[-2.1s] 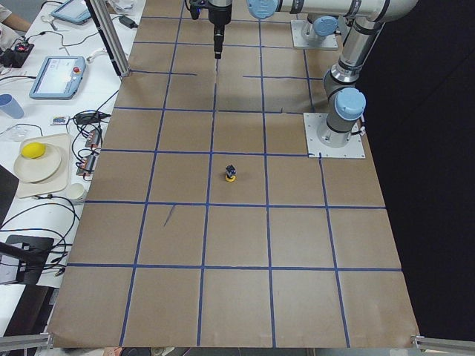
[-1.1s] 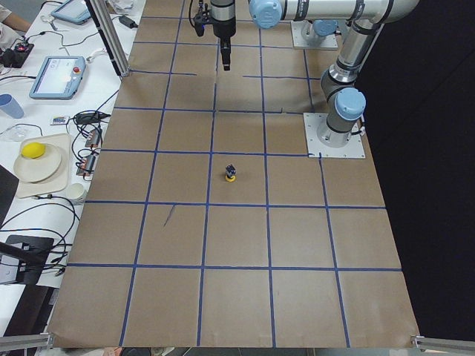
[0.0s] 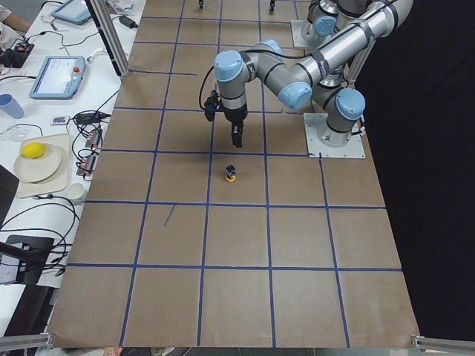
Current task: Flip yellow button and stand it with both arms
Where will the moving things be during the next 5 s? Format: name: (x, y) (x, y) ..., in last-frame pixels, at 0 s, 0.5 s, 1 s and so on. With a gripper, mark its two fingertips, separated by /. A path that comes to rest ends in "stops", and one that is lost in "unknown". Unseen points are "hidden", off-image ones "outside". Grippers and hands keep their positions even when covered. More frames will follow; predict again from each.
yellow push button with black body: (231, 174) (231, 174) (231, 174) (231, 174) (231, 174) (231, 174) (231, 174) (230, 163) (228, 146) hidden hidden
robot's left gripper: (240, 149)/(242, 131) (236, 162)/(244, 144) (227, 170)/(243, 156) (221, 171)/(241, 162) (224, 177)/(243, 169) (225, 178)/(242, 171) (226, 177)/(242, 171) (229, 175)/(236, 172) (226, 159)/(233, 156) (226, 114)/(233, 110) (221, 60)/(228, 57)

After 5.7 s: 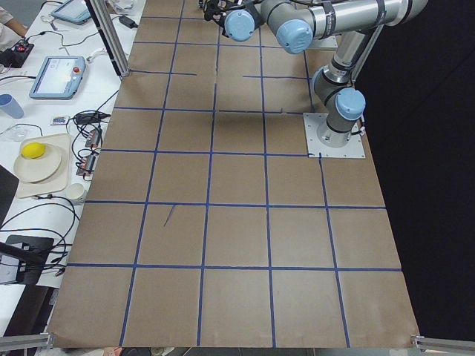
robot's left gripper: (228, 20)/(232, 12) outside outside outside outside outside outside outside outside outside outside

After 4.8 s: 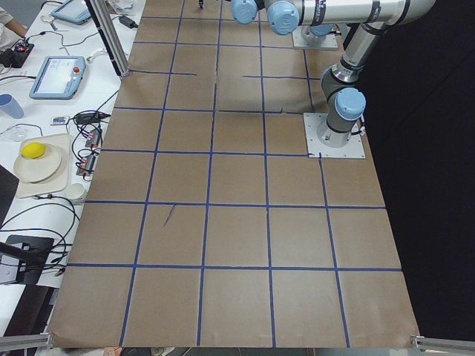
robot's left gripper: outside outside outside outside (215, 24)/outside (217, 57)/(216, 39) (221, 66)/(223, 52) (224, 66)/(225, 51) stops
robot's right gripper: outside outside outside outside outside outside outside (232, 3)/outside (233, 5)/(232, 1) stops

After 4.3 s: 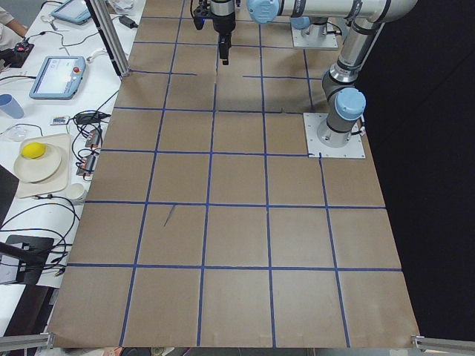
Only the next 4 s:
robot's right gripper: (234, 5)/(233, 1) (234, 6)/(233, 3) (235, 6)/outside outside outside outside outside outside outside

